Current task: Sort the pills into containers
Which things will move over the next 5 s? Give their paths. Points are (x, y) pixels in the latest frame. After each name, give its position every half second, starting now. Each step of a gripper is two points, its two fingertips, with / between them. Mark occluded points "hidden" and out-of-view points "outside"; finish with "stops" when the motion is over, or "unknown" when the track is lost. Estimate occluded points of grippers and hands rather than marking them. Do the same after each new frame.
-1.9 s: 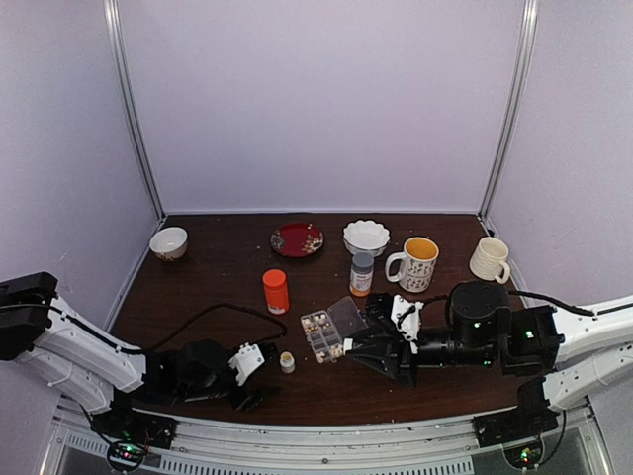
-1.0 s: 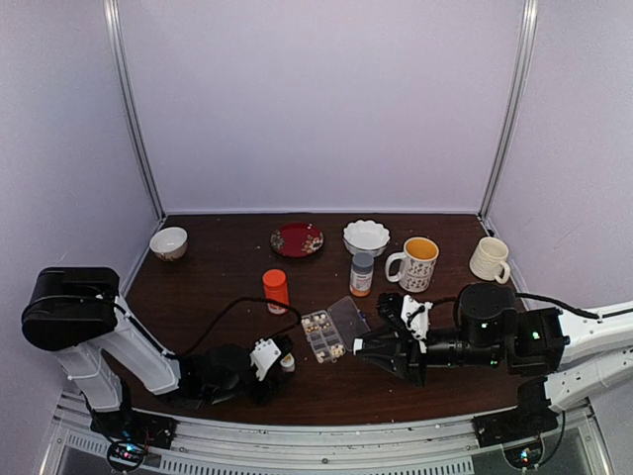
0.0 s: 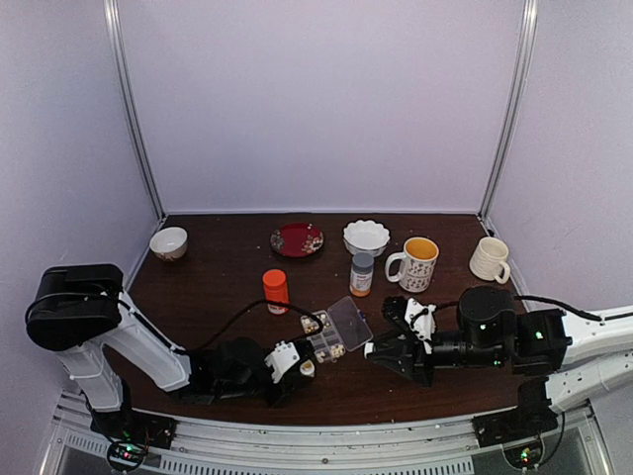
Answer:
small white pill bottle: (307, 369) (344, 363) (379, 359) (383, 376) (387, 379) stops
small white bottle cap: (369, 349) (397, 344) (419, 340) (422, 362) (418, 369) (411, 370) (402, 371) (391, 373) stops
robot's left gripper: (305, 367)/(310, 378) (341, 360)/(345, 372) (377, 354)/(381, 366) (383, 376)/(386, 387) (380, 369)/(388, 395) (378, 370)/(386, 393) (379, 370)/(387, 393) (382, 372)/(388, 389) stops
robot's right gripper: (369, 355)/(373, 344) (395, 348)/(399, 340) (416, 341)/(422, 335) (420, 362)/(427, 358) (413, 365)/(421, 360) (408, 369)/(415, 364) (398, 367)/(405, 362) (391, 373)/(398, 367) (391, 374)/(398, 367) (388, 378)/(396, 372) (386, 377)/(395, 372)

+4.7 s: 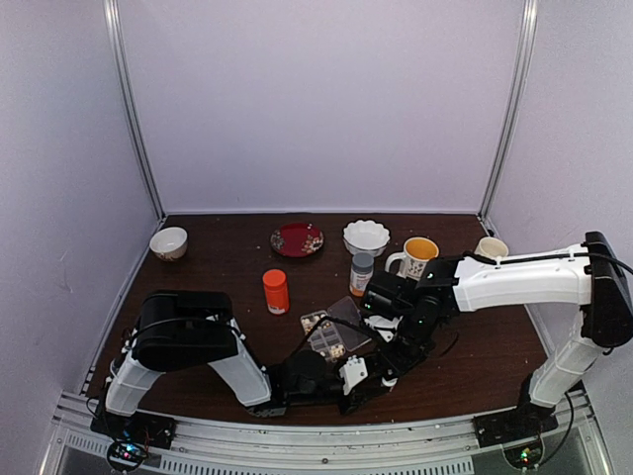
robot's right gripper: (386, 377)/(394, 372) (386, 377)/(395, 373) (386, 377)/(395, 372) (388, 378)/(396, 373) (389, 378)/(399, 374) (388, 377)/(403, 370) (382, 369)/(402, 361) (398, 376)/(411, 371) (395, 377)/(406, 373) (394, 375)/(404, 372) (400, 373)/(409, 370)

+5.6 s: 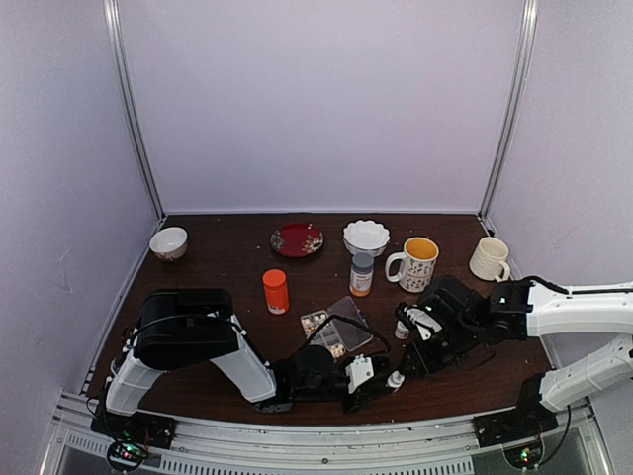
small white pill bottle: (394, 383) (393, 382) (393, 382) (392, 382) (392, 382) (392, 383) (390, 379) (386, 377) (383, 374) stops
robot's left gripper: (390, 378)/(392, 389) (389, 376)/(392, 388) (389, 377)/(392, 387) (389, 377)/(391, 387) (389, 378)/(392, 388) (389, 380)/(391, 389) (387, 377)/(390, 386) (381, 372)/(388, 392) stops
robot's right gripper: (400, 371)/(410, 367) (392, 378)/(403, 371) (392, 380)/(403, 372) (393, 379)/(401, 373) (394, 382)/(401, 375) (395, 383)/(402, 377) (394, 379)/(402, 375) (393, 377)/(401, 374) (390, 374)/(398, 371) stops

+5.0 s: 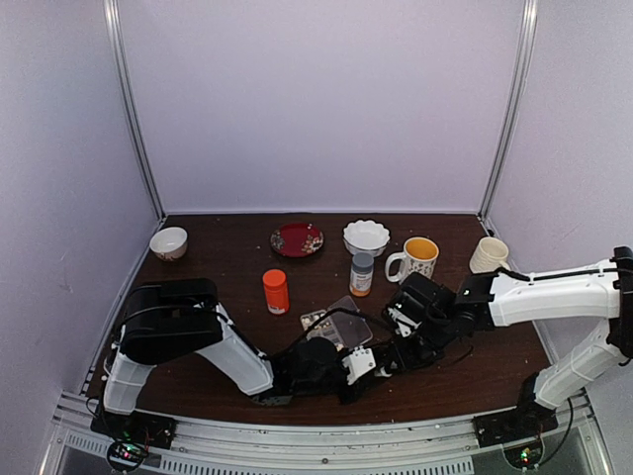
small white pill bottle: (382, 371) (379, 371) (383, 378) (381, 376) (380, 373) (378, 370) (376, 363) (376, 368) (371, 374) (367, 369) (384, 345)
small white bottle cap: (392, 366) (389, 366) (392, 371) (390, 370) hidden hidden hidden (387, 368) (382, 368) hidden (398, 341)
robot's left gripper: (382, 368)/(385, 378) (378, 369)/(382, 379) (382, 378)/(384, 388) (379, 378)/(381, 388) (379, 375)/(381, 385) (375, 365)/(378, 377) (372, 359)/(375, 370) (375, 366)/(378, 376) (366, 373)/(368, 383) (363, 368)/(364, 380) (381, 349)/(384, 361)
robot's right gripper: (389, 369)/(397, 367) (386, 368)/(394, 366) (389, 373)/(396, 368) (385, 375)/(394, 368) (385, 374)/(392, 369) (383, 370)/(391, 370) (380, 363)/(387, 366) (381, 366)/(388, 363) (373, 373)/(379, 369) (370, 373)/(378, 373) (372, 350)/(386, 352)

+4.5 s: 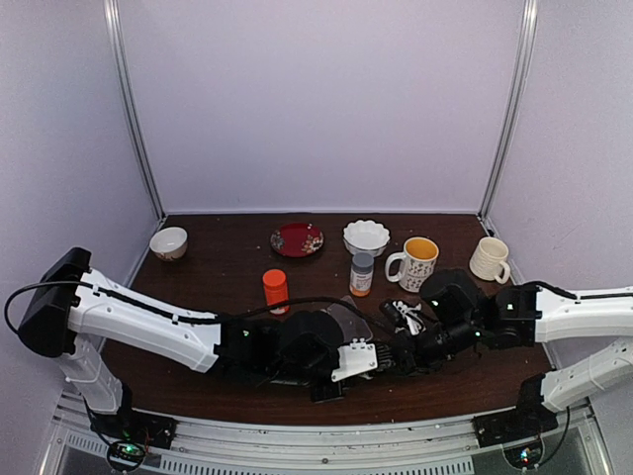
small white pill bottle: (367, 369) (386, 344) (396, 347) (402, 358) (402, 357) (399, 356) (403, 353) (400, 340) (389, 325) (371, 318) (366, 315)
small white bottle cap: hidden (398, 341) (406, 340) (409, 349) (409, 348) (406, 346) (409, 342) (408, 328) (401, 313) (384, 306) (379, 304)
robot's left gripper: (363, 367)/(364, 379) (382, 348)/(385, 360) (394, 350)/(397, 362) (401, 359)/(404, 370) (395, 357)/(399, 368) (386, 340)/(396, 361) (370, 335)/(389, 375) (350, 322)/(369, 363) (322, 295)/(347, 329) (350, 299)/(365, 330) (356, 304)/(368, 326)
robot's right gripper: (371, 372)/(378, 372) (373, 348)/(387, 350) (381, 349)/(409, 340) (390, 354)/(413, 340) (391, 358)/(407, 351) (388, 353)/(398, 350) (401, 351)/(411, 348) (395, 332)/(403, 326) (387, 319)/(395, 314) (366, 310)/(374, 305) (363, 310)/(371, 306)

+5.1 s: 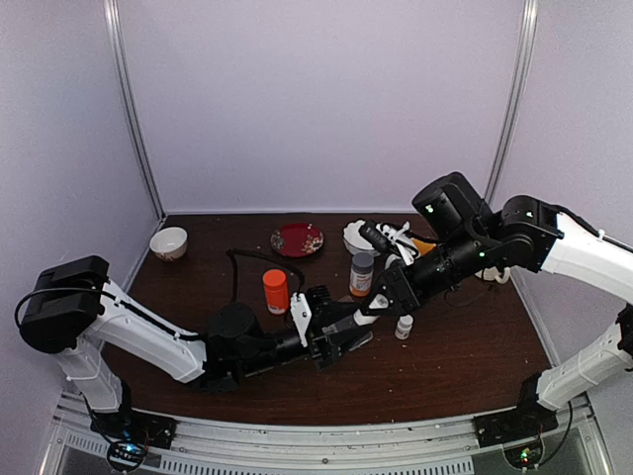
small white pill bottle: (366, 315) (366, 316) (364, 315) (367, 320) (371, 330) (374, 340) (375, 342) (375, 342) (373, 341) (370, 339) (366, 325)
small white bottle cap: (379, 304) (377, 306) (375, 305) (379, 310) (384, 321) (389, 332) (390, 335) (390, 335) (388, 334) (385, 332) (381, 320)
robot's left gripper: (359, 306)/(370, 326) (363, 313)/(369, 327) (361, 312)/(367, 325) (365, 325)/(370, 338) (367, 339)/(370, 353) (370, 340)/(371, 354) (369, 342)/(371, 356) (369, 341)/(371, 355) (369, 341)/(370, 355) (366, 339)/(369, 353) (354, 322)/(358, 336)
robot's right gripper: (363, 310)/(371, 306) (359, 314)/(372, 307) (363, 309)/(385, 291) (393, 298)/(397, 267) (400, 323)/(389, 286) (394, 340)/(382, 307) (394, 343)/(384, 314) (396, 351)/(383, 315) (390, 349)/(381, 325) (382, 343)/(380, 329) (368, 329)/(375, 323)

